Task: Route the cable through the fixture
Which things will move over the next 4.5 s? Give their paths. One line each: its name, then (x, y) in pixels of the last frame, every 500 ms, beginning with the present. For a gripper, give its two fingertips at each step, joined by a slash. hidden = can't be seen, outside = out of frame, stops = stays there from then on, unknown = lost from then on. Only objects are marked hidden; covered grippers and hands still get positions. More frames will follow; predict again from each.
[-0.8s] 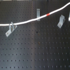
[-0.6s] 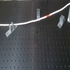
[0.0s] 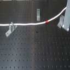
white cable with red band: (37, 24) (37, 22) (37, 21) (37, 20) (37, 20) (38, 20) (38, 20) (38, 20) (37, 20) (36, 20)
robot gripper: outside (67, 12)/(68, 11) (61, 14)/(62, 13) (59, 15)/(60, 14) (59, 16)/(60, 15) (59, 16)/(60, 15) (59, 16)/(60, 15) (59, 17)/(60, 15) (58, 19)/(59, 18) (56, 20)/(56, 19)

